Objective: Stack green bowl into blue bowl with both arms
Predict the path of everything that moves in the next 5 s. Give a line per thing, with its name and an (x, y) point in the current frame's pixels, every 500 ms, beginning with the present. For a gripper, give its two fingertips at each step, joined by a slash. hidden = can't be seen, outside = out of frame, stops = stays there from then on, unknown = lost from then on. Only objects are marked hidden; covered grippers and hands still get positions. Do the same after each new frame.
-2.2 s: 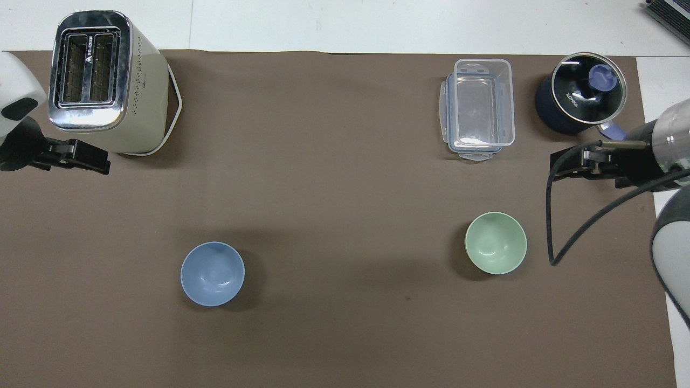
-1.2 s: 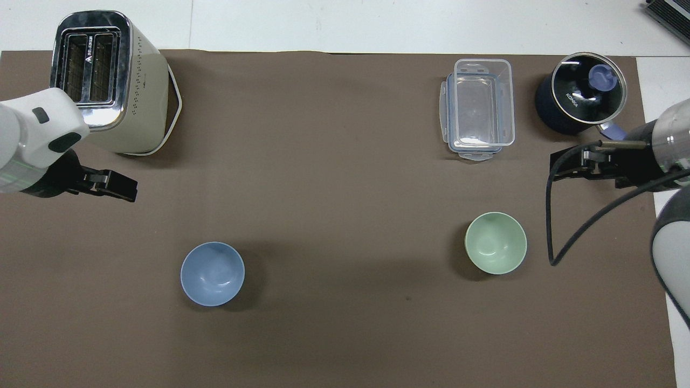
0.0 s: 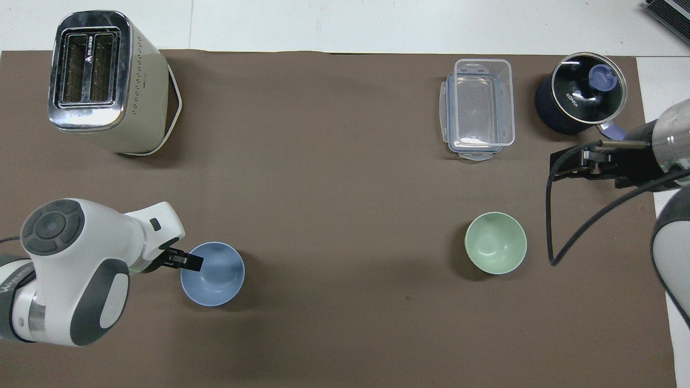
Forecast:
blue bowl: (212, 274) (212, 274) (218, 277) (231, 274) (278, 282) (316, 287) (324, 282) stops
robot's left gripper: (194, 263)/(154, 254) (203, 275)/(168, 269) (196, 275)/(192, 274) (197, 267)/(195, 267) (252, 281)/(250, 281) (294, 287)/(292, 288) (300, 285)/(297, 285) (315, 280)/(282, 285) (284, 239)/(243, 243) (216, 202)/(171, 201) (142, 190)/(92, 191)
robot's right gripper: (615, 181)/(553, 175) (615, 181)/(553, 175) (616, 181)/(554, 175) (617, 181)/(555, 175) (617, 181)/(555, 175) (620, 181)/(558, 174) (620, 181)/(558, 174) (620, 181)/(559, 174) (629, 180)/(568, 174) (603, 192)/(554, 188) (555, 226)/(516, 226)

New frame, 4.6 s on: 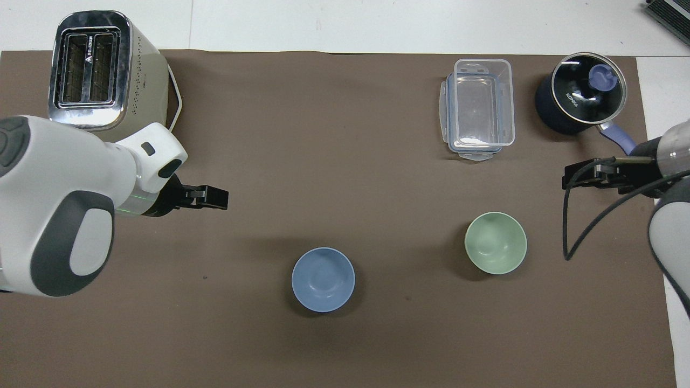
green bowl: (496, 242) (496, 242) (496, 242) (496, 242) (496, 242) (492, 244) (425, 257) (366, 277) (333, 286) (324, 283) (321, 284)
robot's left gripper: (207, 201)/(162, 200) (125, 189)/(73, 191) (94, 189)/(34, 186) stops
robot's right gripper: (591, 196)/(544, 194) (551, 229)/(514, 230) (543, 242)/(508, 244) (529, 245)/(499, 248) (516, 245)/(507, 246) (511, 242)/(510, 242) (459, 254)/(457, 254) (399, 273)/(396, 274) (361, 290)/(359, 290) (355, 283)/(353, 283) (354, 285)/(349, 285)

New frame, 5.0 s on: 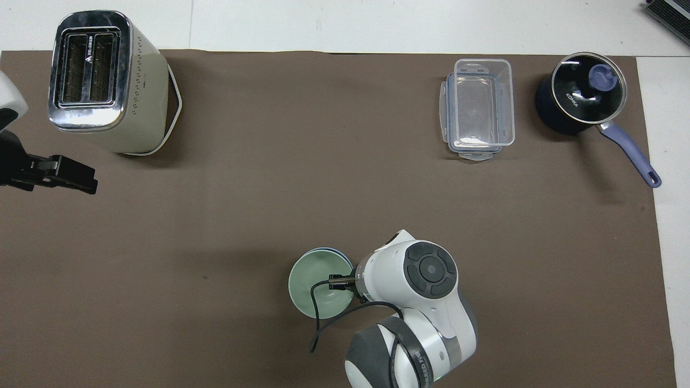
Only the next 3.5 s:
robot's right gripper: (354, 285)/(350, 285) (355, 284)/(348, 284) (363, 282)/(339, 282) (377, 270)/(341, 270) (453, 247)/(409, 243) (543, 206)/(488, 201) (615, 178)/(550, 172) (628, 179)/(564, 174)

